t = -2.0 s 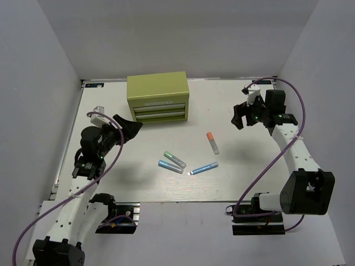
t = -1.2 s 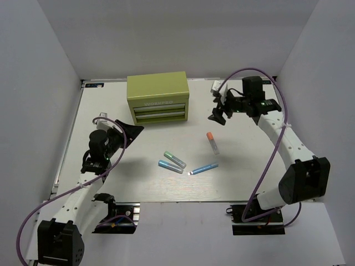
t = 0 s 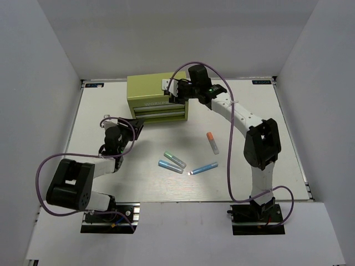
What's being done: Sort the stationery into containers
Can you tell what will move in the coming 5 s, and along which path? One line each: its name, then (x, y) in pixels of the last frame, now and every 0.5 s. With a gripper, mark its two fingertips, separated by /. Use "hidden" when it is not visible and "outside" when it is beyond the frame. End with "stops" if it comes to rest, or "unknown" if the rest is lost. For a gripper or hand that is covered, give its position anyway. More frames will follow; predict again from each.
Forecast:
robot's left gripper: (142, 125)/(144, 118) (149, 113)/(151, 108) (149, 111)/(150, 106) (150, 112)/(151, 107) (151, 110)/(152, 106) (153, 110)/(153, 106) (154, 110)/(154, 107) (156, 108)/(155, 105) (156, 108)/(156, 106) (156, 112)/(156, 110) (157, 117)/(157, 115)
robot's right gripper: (169, 99)/(170, 88) (171, 99)/(171, 90) (171, 99)/(171, 90) (171, 99)/(171, 90) (172, 98)/(172, 90) (174, 99)/(174, 91) (174, 99)/(174, 91) stops

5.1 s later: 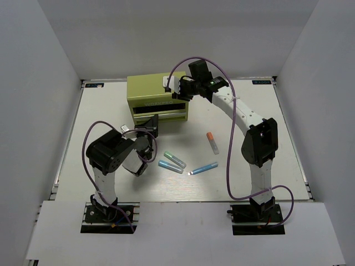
blue utility knife: (203, 169) (203, 169) (203, 169) (203, 169) (203, 169) (203, 169) (202, 168) (198, 158) (186, 130) (166, 111) (163, 114)
robot's left gripper: (157, 118)/(157, 116) (158, 122)/(159, 120) (163, 131)/(163, 130) (160, 132)/(161, 127) (151, 140)/(157, 133) (139, 150)/(154, 142) (129, 157)/(144, 148) (128, 161)/(144, 152) (129, 163)/(144, 154) stops
robot's right gripper: (176, 97)/(176, 90) (176, 97)/(177, 90) (177, 98)/(177, 88) (181, 103)/(182, 90) (204, 136)/(203, 123) (210, 170)/(205, 158) (206, 171)/(203, 162) (207, 169)/(206, 167) (186, 128)/(185, 125) (167, 111)/(167, 108) (165, 114)/(165, 106)

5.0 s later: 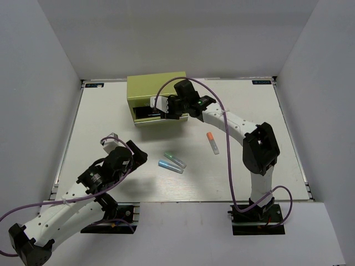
robot's left gripper: (131, 164)/(146, 154) (132, 163)/(146, 154) (132, 163)/(147, 153) (135, 161)/(149, 152) (141, 157)/(152, 147) (147, 149)/(153, 143) (150, 147)/(152, 143) (156, 138)/(158, 131) (160, 128)/(162, 122) (159, 121)/(160, 115) (159, 117)/(160, 112)
robot's right gripper: (165, 115)/(165, 106) (161, 118)/(161, 118) (159, 129)/(159, 129) (158, 116)/(158, 116) (161, 110)/(161, 110) (164, 109)/(164, 109) (163, 113)/(163, 102) (165, 108)/(167, 92) (168, 104)/(171, 89) (171, 101)/(175, 87) (171, 100)/(174, 86)

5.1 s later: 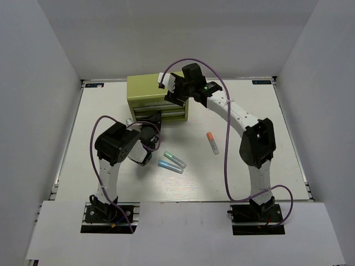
orange highlighter: (213, 143) (213, 143) (213, 143) (213, 143) (213, 143) (213, 143) (213, 143) (213, 143) (211, 141) (198, 131) (170, 115)
robot's left gripper: (158, 116)/(159, 111) (158, 113)/(158, 110) (159, 116)/(159, 113) (160, 126)/(160, 123) (160, 129)/(162, 118) (163, 134)/(168, 125) (148, 156)/(160, 146) (138, 166)/(151, 155) (138, 172)/(150, 159) (146, 171)/(154, 161) (151, 171)/(158, 159)
robot's right gripper: (171, 100)/(174, 86) (172, 99)/(175, 86) (172, 99)/(174, 86) (172, 99)/(174, 86) (171, 101)/(175, 85) (186, 117)/(190, 99) (207, 127)/(211, 123) (209, 142)/(218, 138) (213, 142)/(216, 140) (198, 128)/(199, 125) (167, 117)/(167, 113)

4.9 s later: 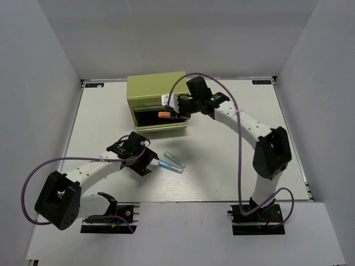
orange highlighter: (171, 115) (163, 113) (159, 111) (159, 111) (159, 111) (159, 111) hidden hidden hidden (159, 111) (159, 111)
blue highlighter: (171, 167) (171, 167) (171, 167) (169, 171) (166, 160) (166, 135) (166, 119) stops
green highlighter: (175, 160) (175, 160) (175, 159) (177, 158) (177, 158) (177, 158) (177, 158) (177, 158) (177, 158) (177, 158) (182, 154)
robot's left gripper: (150, 171)/(158, 159) (158, 169)/(165, 157) (166, 172)/(173, 161) (166, 174)/(171, 168) (165, 166)/(168, 161) (164, 137)/(166, 133) (166, 118)/(166, 114) (167, 118)/(167, 106) (162, 121)/(170, 111) (127, 151)/(139, 139) (125, 165)/(137, 151)
robot's right gripper: (171, 117)/(171, 113) (163, 117)/(162, 106) (173, 113)/(175, 102) (188, 126)/(191, 115) (194, 137)/(197, 127) (197, 145)/(200, 135) (199, 147)/(202, 137) (198, 149)/(201, 138) (182, 157)/(184, 147) (174, 161)/(177, 152) (180, 156)/(181, 152)

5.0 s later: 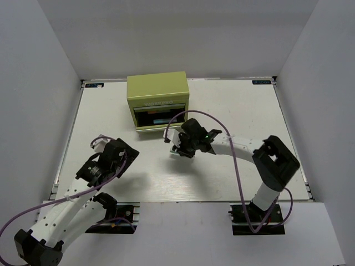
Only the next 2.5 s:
green highlighter: (182, 154) (170, 129) hidden hidden hidden hidden
robot's left gripper: (126, 166)/(137, 152) (131, 169)/(142, 155) (131, 171)/(141, 158) stops
robot's right gripper: (180, 154)/(181, 150) (164, 124)/(164, 119) (161, 119)/(161, 111) (160, 132)/(160, 132) (164, 131)/(164, 131) (164, 116)/(164, 116)

